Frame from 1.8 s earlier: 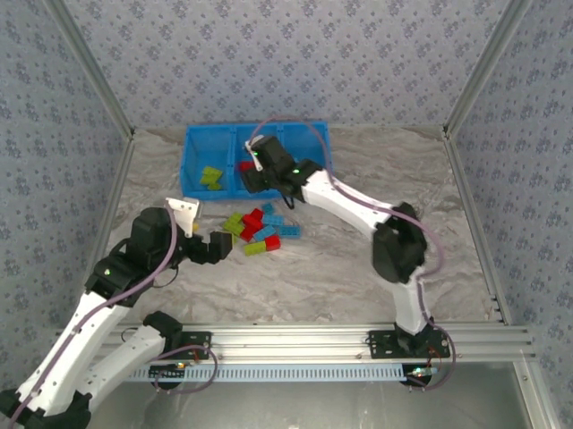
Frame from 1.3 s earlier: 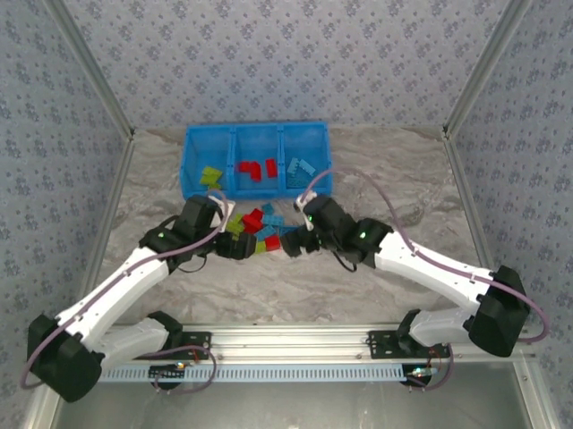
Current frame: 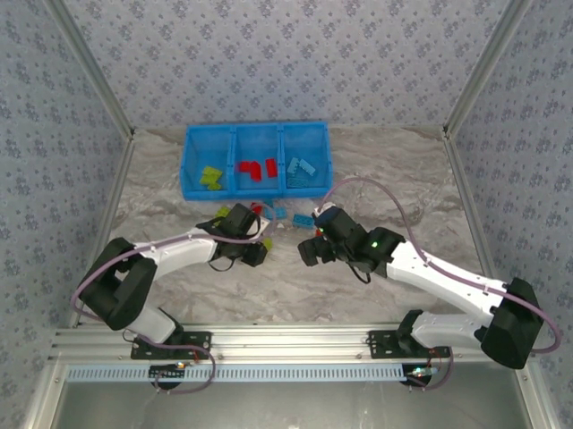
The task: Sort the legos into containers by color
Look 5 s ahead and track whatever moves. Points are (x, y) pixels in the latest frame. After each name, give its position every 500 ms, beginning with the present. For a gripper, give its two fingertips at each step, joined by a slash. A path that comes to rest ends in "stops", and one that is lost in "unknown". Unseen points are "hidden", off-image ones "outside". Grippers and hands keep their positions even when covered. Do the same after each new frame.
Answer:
long green lego brick: (264, 245) hidden (209, 183) stops
robot's left gripper: (257, 253)/(262, 255) (234, 206)/(239, 207) (203, 172)/(208, 171) (198, 165)/(212, 163) (250, 208)/(263, 222) (244, 239)/(261, 266) (245, 238)/(262, 266) (245, 238)/(263, 267) (238, 231)/(259, 258) (236, 232)/(258, 259) (233, 231)/(257, 257)
robot's right gripper: (307, 247)/(338, 234) (312, 236)/(344, 226) (312, 235)/(345, 227) (318, 232)/(352, 227) (321, 241)/(351, 238) (316, 241)/(331, 239) (310, 236)/(331, 234) (314, 234)/(325, 233) (310, 213)/(333, 213) (314, 206)/(332, 210) (323, 214)/(331, 216)

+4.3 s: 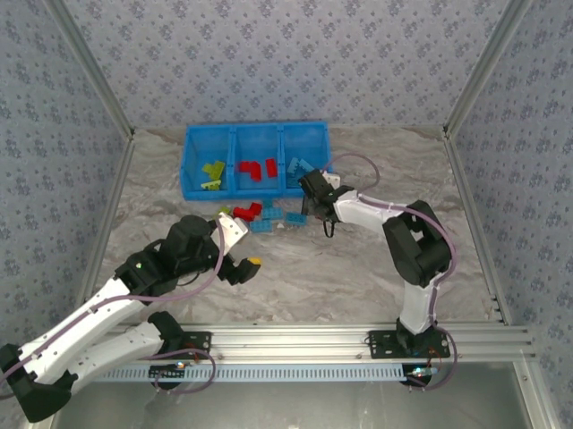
long blue lego brick: (295, 218) (295, 218) (295, 218) (295, 218) (295, 218) (295, 218) (295, 218) hidden hidden hidden (307, 177)
robot's left gripper: (236, 232)/(258, 259) (235, 232)/(257, 259) (221, 224)/(250, 244) (205, 224)/(238, 235) (203, 225)/(237, 236) (227, 228)/(258, 238) (277, 219)/(307, 225) (284, 220)/(310, 224) (288, 220)/(305, 223) (296, 184)/(315, 187) (295, 156)/(318, 160)
robot's right gripper: (312, 206)/(336, 210) (322, 211)/(329, 213) (289, 188)/(297, 186) (258, 169)/(266, 168) (248, 170)/(263, 167) (294, 182)/(317, 176) (333, 229)/(366, 227) (338, 232)/(372, 231) (340, 231)/(374, 231) (343, 231)/(376, 231) (345, 232)/(379, 233)

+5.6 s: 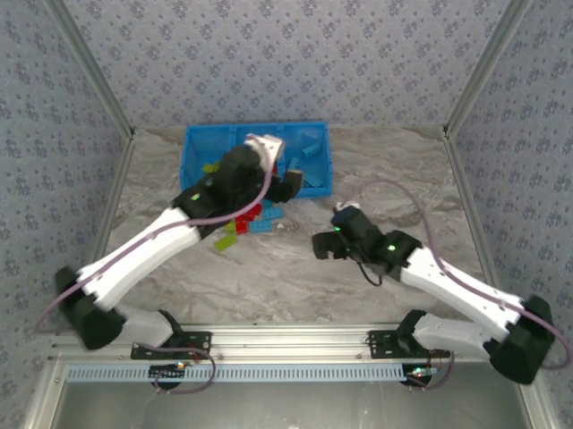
long blue lego brick: (260, 226) hidden hidden hidden hidden hidden hidden (307, 178) stops
robot's left gripper: (269, 163)/(297, 173) (196, 214)/(228, 235) (192, 228)/(223, 252) (195, 229)/(226, 253) (206, 222)/(237, 245) (204, 219)/(237, 232) (193, 223)/(225, 219) (193, 252)/(218, 236) (213, 248)/(239, 234) (216, 247)/(233, 239) (212, 241)/(227, 234)
robot's right gripper: (320, 241)/(353, 235) (258, 235)/(287, 226) (251, 233)/(276, 225) (252, 228)/(268, 222) (275, 211)/(294, 206) (299, 169)/(319, 168) (301, 164)/(329, 163) (300, 226)/(332, 215) (302, 230)/(334, 220) stops

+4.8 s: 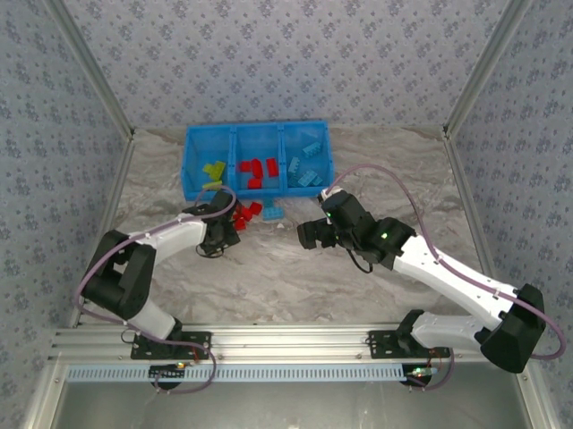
long blue lego brick: (272, 213) (272, 213) (272, 213) (272, 213) (272, 213) hidden hidden hidden hidden (310, 157) (310, 157)
robot's left gripper: (215, 247)/(230, 239) (200, 200)/(214, 192) (196, 166)/(217, 153) (214, 176)/(246, 185) (211, 213)/(239, 236) (212, 213)/(240, 237) (213, 211)/(242, 233) (197, 216)/(227, 209) (204, 231)/(230, 216) (214, 235)/(231, 227) (218, 230)/(228, 224)
robot's right gripper: (305, 230)/(337, 221) (305, 229)/(337, 221) (307, 231)/(340, 223) (285, 225)/(316, 219) (263, 211)/(292, 205) (262, 214)/(284, 209) (279, 217)/(297, 213) (306, 154)/(325, 154) (296, 155)/(324, 153) (293, 202)/(326, 192) (299, 213)/(332, 203)

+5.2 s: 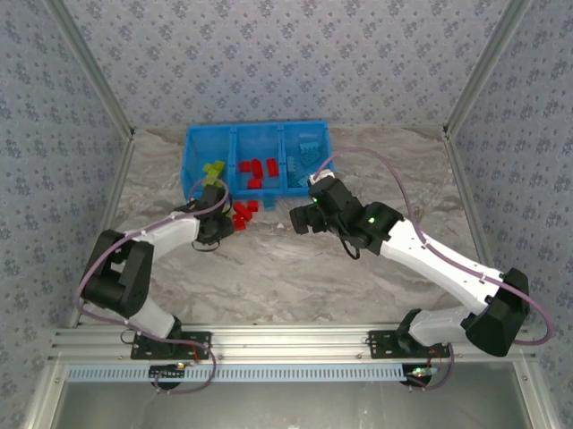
robot's left gripper: (217, 234)/(225, 230) (207, 242)/(223, 233) (214, 241)/(224, 237) (208, 199)/(214, 196) (197, 169)/(214, 161) (215, 169)/(239, 169) (212, 218)/(235, 236) (215, 224)/(238, 246) stops
robot's right gripper: (299, 214)/(333, 203) (296, 214)/(330, 204) (296, 216)/(330, 205) (296, 217)/(330, 206) (298, 217)/(333, 207) (291, 222)/(323, 213) (271, 214)/(296, 207) (263, 209)/(284, 204) (255, 205)/(274, 201) (260, 211)/(275, 207) (259, 209)/(274, 205)

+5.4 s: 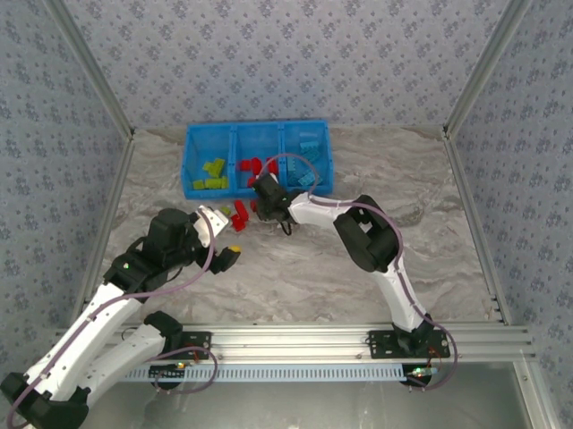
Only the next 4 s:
small red lego brick: (255, 206) (266, 217) (263, 224) (253, 224) (253, 224) (253, 224) (253, 224) (253, 224) hidden
robot's left gripper: (213, 224)/(237, 247) (212, 222)/(236, 244) (212, 221)/(236, 244) (212, 221)/(236, 244) (214, 223)/(239, 244) (208, 225)/(237, 221) (211, 237)/(236, 223) (238, 240)/(263, 227) (242, 230)/(257, 220)
robot's right gripper: (263, 208)/(272, 205) (278, 204)/(288, 201) (272, 229)/(286, 224) (274, 235)/(292, 228) (284, 235)/(293, 232) (306, 171)/(315, 170) (299, 164)/(316, 163) (291, 202)/(321, 192) (302, 218)/(333, 208)

